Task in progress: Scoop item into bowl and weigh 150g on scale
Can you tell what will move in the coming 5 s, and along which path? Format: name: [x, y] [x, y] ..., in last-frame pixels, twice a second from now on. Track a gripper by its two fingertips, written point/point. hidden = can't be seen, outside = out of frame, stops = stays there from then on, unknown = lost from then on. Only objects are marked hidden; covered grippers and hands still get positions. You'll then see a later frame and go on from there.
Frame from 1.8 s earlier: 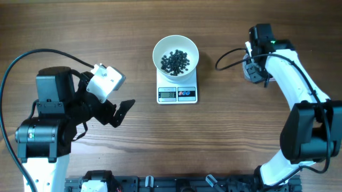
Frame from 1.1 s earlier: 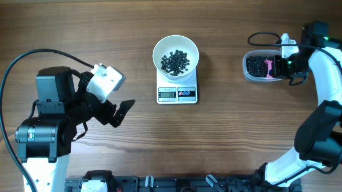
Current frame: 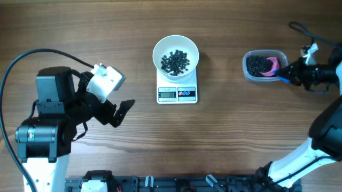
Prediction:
pink scoop with blue handle: [273, 68] [273, 65] [273, 60] [253, 53] [212, 47] [190, 50] [185, 49] [185, 46] [188, 42] [191, 35] [253, 37]
robot's right gripper: [277, 73]/[277, 74] [281, 72]/[281, 72] [280, 67]/[280, 67] [264, 60]/[264, 61] [220, 56]/[220, 56] [196, 57]/[196, 57] [194, 55]/[195, 55] [194, 54]/[195, 54] [195, 54]/[196, 53] [197, 50]/[197, 49] [265, 47]/[266, 47]

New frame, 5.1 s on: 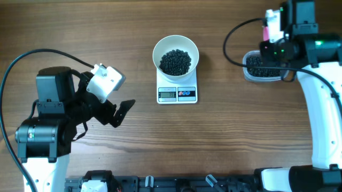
pink scoop with blue handle: [269, 37] hidden hidden [262, 69] [264, 71] [268, 70] [270, 68] [243, 60] [203, 52] [185, 55] hidden
robot's right gripper: [273, 51]/[274, 51] [271, 71]/[272, 71] [264, 72]/[264, 72] [262, 72]/[263, 72] [261, 79]/[262, 79] [266, 80]/[266, 80] [270, 79]/[271, 79] [248, 70]/[248, 71] [204, 62]/[204, 62] [190, 64]/[191, 64] [193, 57]/[194, 56]

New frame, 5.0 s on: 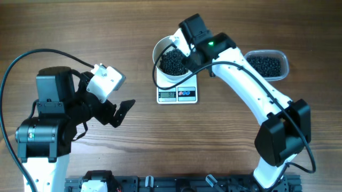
pink scoop with blue handle: hidden hidden [275, 58] [271, 68] [269, 70] [268, 70] hidden hidden [264, 70] stops
robot's right gripper: [193, 57]/[194, 56] [204, 48]/[205, 48] [274, 70]/[275, 70] [271, 80]/[272, 80] [271, 76]/[273, 76] [270, 76]/[271, 76] [279, 75]/[279, 75] [275, 73]/[276, 73] [268, 74]/[269, 73] [268, 70]/[269, 70] [265, 73]/[266, 73]

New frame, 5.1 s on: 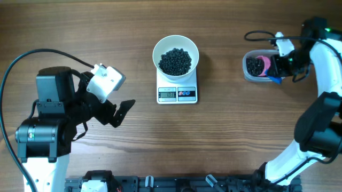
pink scoop with blue handle: [265, 69] [272, 68] [274, 66] [253, 61] [210, 55] [190, 50] hidden hidden hidden [263, 64] [262, 68]
robot's right gripper: [269, 74]/[269, 74] [271, 74]/[272, 74] [280, 75]/[280, 75] [261, 70]/[261, 70] [211, 62]/[211, 62] [195, 58]/[196, 58] [194, 53]/[194, 53] [198, 47]/[198, 47] [264, 62]/[264, 62] [263, 70]/[264, 70] [261, 72]/[262, 71]

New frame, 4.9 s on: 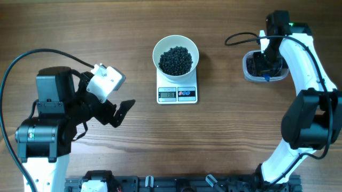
pink scoop with blue handle: [263, 67] [258, 69] [267, 68] [272, 65] [254, 59] [214, 55] [190, 53] [190, 51] [190, 50] [189, 48] [188, 47]
robot's right gripper: [263, 72]/[264, 71] [256, 74]/[257, 74] [272, 74]/[272, 74] [279, 73]/[280, 73] [262, 61]/[262, 61] [209, 54]/[210, 54] [194, 62]/[195, 61] [193, 59]/[193, 59] [194, 58]/[194, 57] [192, 55]/[193, 55] [193, 54]/[193, 54]

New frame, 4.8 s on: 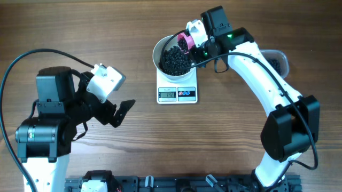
pink scoop with blue handle: [189, 47] [188, 46] [188, 46] [186, 46] [204, 48] [252, 53] [285, 60] [262, 39] [233, 27] [189, 47] hidden
robot's right gripper: [193, 55]/[193, 54] [193, 54]/[193, 54] [192, 53]/[193, 52] [188, 54]/[188, 54] [193, 51]/[193, 51] [263, 50]/[263, 50] [284, 68]/[284, 68] [284, 66]/[285, 66] [227, 37]/[227, 37] [200, 49]/[200, 48] [194, 54]/[194, 54]

